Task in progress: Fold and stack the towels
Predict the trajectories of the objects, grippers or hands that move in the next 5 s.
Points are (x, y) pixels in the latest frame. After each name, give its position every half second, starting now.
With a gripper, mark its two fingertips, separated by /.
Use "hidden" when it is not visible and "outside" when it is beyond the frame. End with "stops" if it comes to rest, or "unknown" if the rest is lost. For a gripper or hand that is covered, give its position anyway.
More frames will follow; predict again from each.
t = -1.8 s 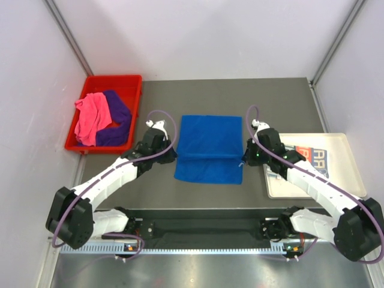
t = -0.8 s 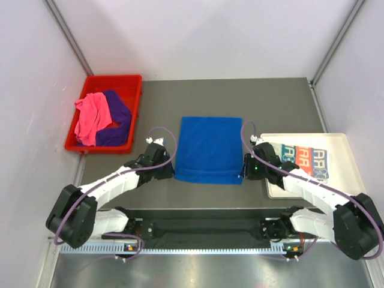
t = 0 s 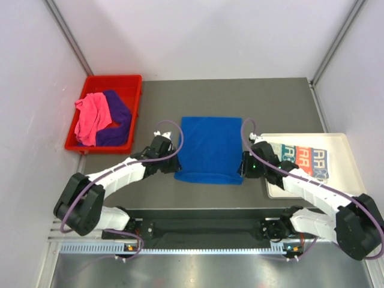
robot's left gripper: (180, 169)/(181, 169) (176, 177)/(178, 177) (173, 178)/(176, 178) (173, 140)/(180, 139) (172, 114)/(179, 113) (180, 121)/(186, 120) (182, 120)/(186, 120) (182, 118)/(184, 118) (180, 117)/(181, 116) (177, 116)/(183, 115) (178, 113)/(184, 112)
robot's right gripper: (238, 171)/(243, 171) (241, 180)/(243, 180) (244, 182)/(244, 182) (234, 147)/(243, 148) (234, 120)/(242, 121) (236, 125)/(243, 125) (236, 122)/(243, 122) (237, 121)/(240, 122) (238, 121)/(239, 121) (238, 120)/(244, 121) (240, 120)/(243, 120)

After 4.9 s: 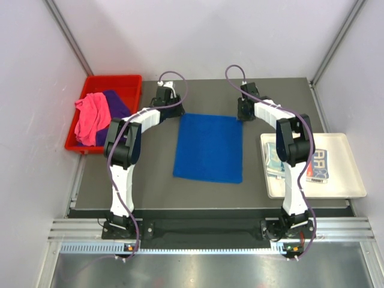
blue towel: (209, 148) (209, 148) (209, 147) (208, 145) (207, 140) (207, 140) (207, 143) (207, 146) (207, 150) stops
robot's left gripper: (178, 114)/(184, 112) (179, 115)/(184, 114) (181, 115)/(182, 115) (178, 113)/(178, 113) (178, 108)/(178, 108) (178, 107)/(178, 107) (175, 116)/(175, 116) (172, 122)/(172, 122) (174, 137)/(174, 137) (172, 143)/(172, 143) (172, 146)/(172, 146)
robot's right gripper: (240, 120)/(243, 120) (240, 119)/(241, 119) (238, 117)/(239, 117) (237, 114)/(237, 114) (237, 108)/(237, 108) (241, 110)/(241, 110) (241, 117)/(241, 117) (239, 126)/(239, 126) (240, 138)/(240, 138) (241, 144)/(241, 144) (241, 151)/(241, 151)

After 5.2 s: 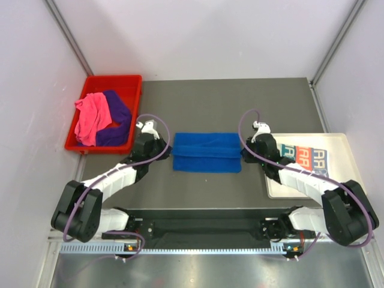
robot's left gripper: (171, 149)/(171, 149) (171, 156)/(171, 156) (170, 162)/(174, 162) (178, 147)/(181, 146) (180, 155)/(182, 154) (177, 150)/(180, 150) (178, 165)/(179, 165) (178, 165)/(179, 165) (171, 163)/(171, 163) (164, 157)/(169, 156) (192, 146)/(200, 146)
robot's right gripper: (241, 152)/(241, 152) (242, 157)/(242, 157) (239, 161)/(246, 162) (231, 150)/(238, 150) (237, 167)/(239, 167) (237, 168)/(240, 168) (239, 166)/(242, 166) (240, 171)/(245, 171) (234, 175)/(235, 175) (234, 168)/(242, 169) (267, 144)/(276, 146)

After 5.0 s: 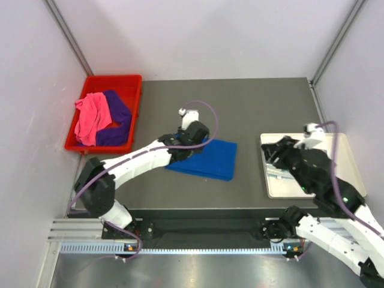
blue towel: (201, 157) (201, 157) (201, 157) (201, 157) (202, 157) (204, 158) (222, 158) (246, 158) (268, 156) (280, 154) (285, 151)
robot's left gripper: (190, 145)/(198, 146) (224, 154)/(234, 155) (222, 158)/(233, 159) (221, 158)/(233, 159) (220, 159)/(229, 159) (224, 159)/(224, 159) (249, 156)/(249, 156) (264, 151)/(264, 151) (283, 145)/(283, 145) (294, 138)/(294, 138) (299, 133)/(299, 133)
robot's right gripper: (263, 144)/(273, 146) (303, 150)/(312, 152) (315, 159)/(325, 159) (316, 161)/(328, 161) (317, 162)/(328, 161) (317, 160)/(328, 160) (324, 160)/(335, 159) (328, 159)/(340, 159) (339, 158)/(351, 158) stops

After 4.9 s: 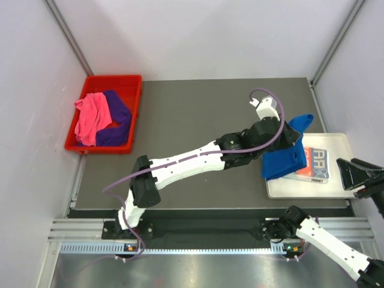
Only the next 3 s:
blue towel: (285, 150) (285, 157) (287, 160) (291, 161) (291, 162) (293, 163) (295, 164)
robot's left gripper: (298, 134)/(298, 134) (302, 141)/(302, 141) (305, 151)/(305, 151) (316, 152)/(316, 152) (311, 156)/(319, 154) (311, 155)/(319, 154) (295, 148)/(303, 148)
robot's right gripper: (341, 157)/(353, 157) (341, 157)/(353, 157) (340, 158)/(352, 159) (336, 159)/(348, 159) (334, 159)/(346, 160) (332, 159)/(344, 160) (312, 155)/(325, 154)

